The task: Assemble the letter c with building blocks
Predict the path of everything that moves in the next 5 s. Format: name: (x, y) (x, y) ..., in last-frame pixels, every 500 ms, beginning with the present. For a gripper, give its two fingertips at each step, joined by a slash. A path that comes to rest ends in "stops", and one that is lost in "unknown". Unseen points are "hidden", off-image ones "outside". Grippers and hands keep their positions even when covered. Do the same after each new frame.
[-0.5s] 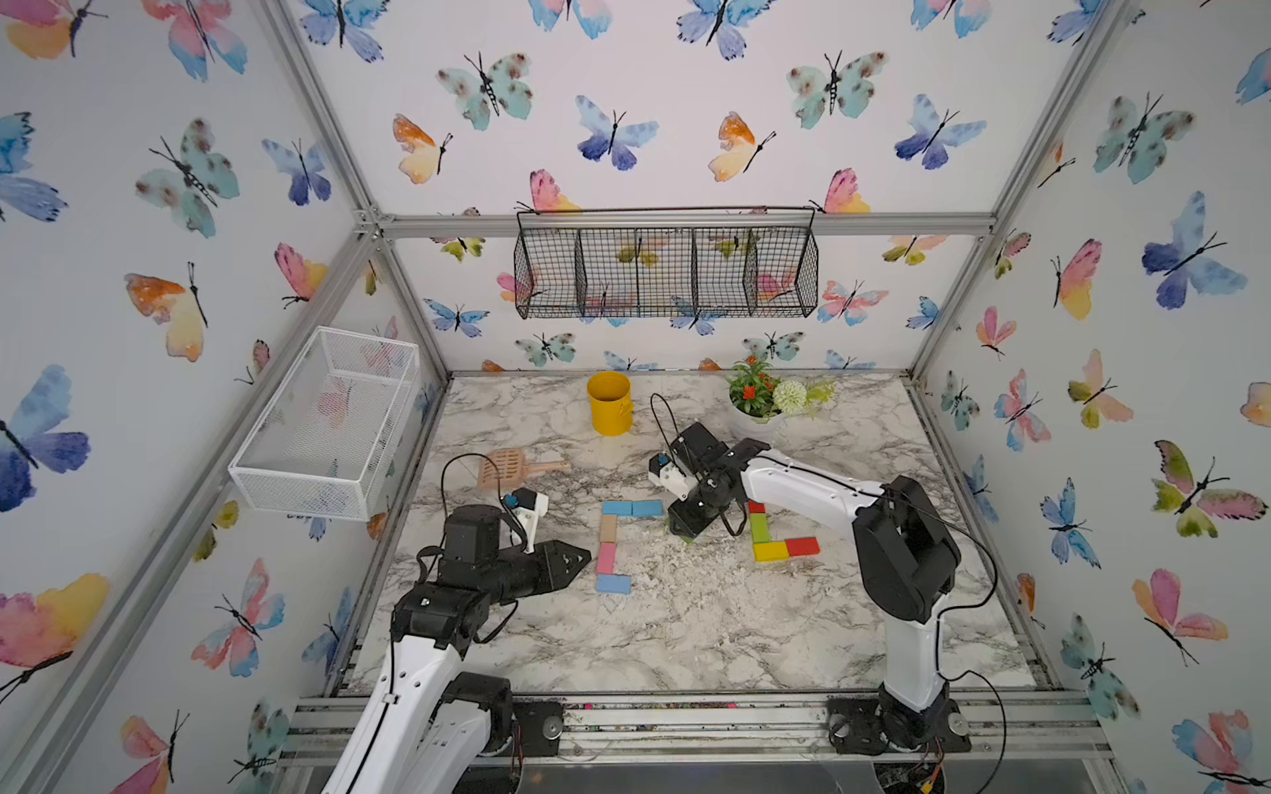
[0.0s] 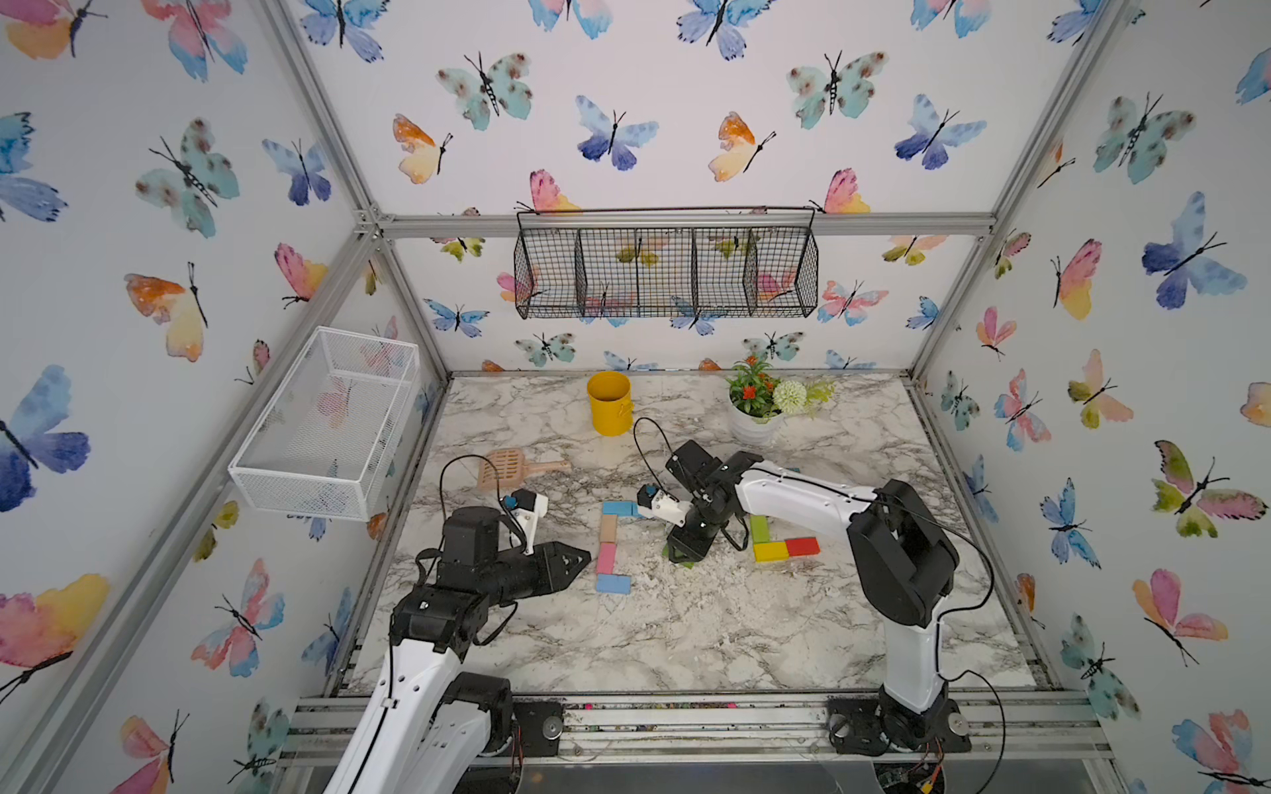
green block: (681, 552) (674, 561) (666, 570) (659, 577) (654, 581) stops
robot's left gripper: (578, 559)/(590, 556) (581, 560)/(592, 558) (579, 563)/(591, 560) (574, 572)/(585, 569) (574, 574)/(585, 571) (574, 575)/(586, 571) (574, 575)/(586, 572) (574, 575)/(586, 571) (573, 563)/(588, 558) (552, 531)/(574, 522) (475, 520)/(514, 504)
robot's right gripper: (671, 558)/(677, 547) (665, 568)/(668, 554) (658, 578)/(659, 563) (651, 587)/(651, 572) (647, 592)/(647, 576) (642, 593)/(642, 577) (637, 596)/(638, 573) (641, 601)/(643, 572) (659, 559)/(672, 531) (703, 511)/(723, 497) (801, 467)/(832, 468)

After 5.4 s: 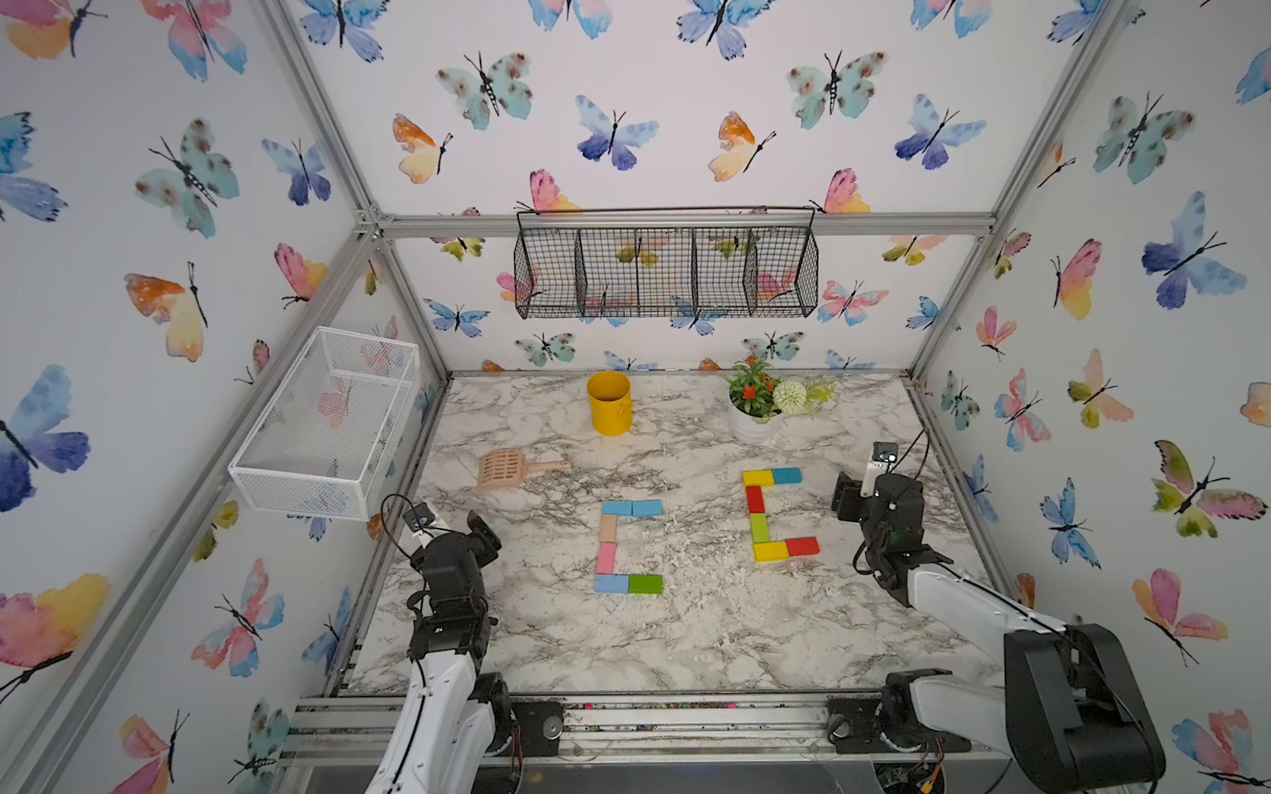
robot's left gripper: (435, 538)/(474, 514) (449, 527)/(483, 511) (486, 504)/(521, 498) (478, 495)/(529, 487) stops

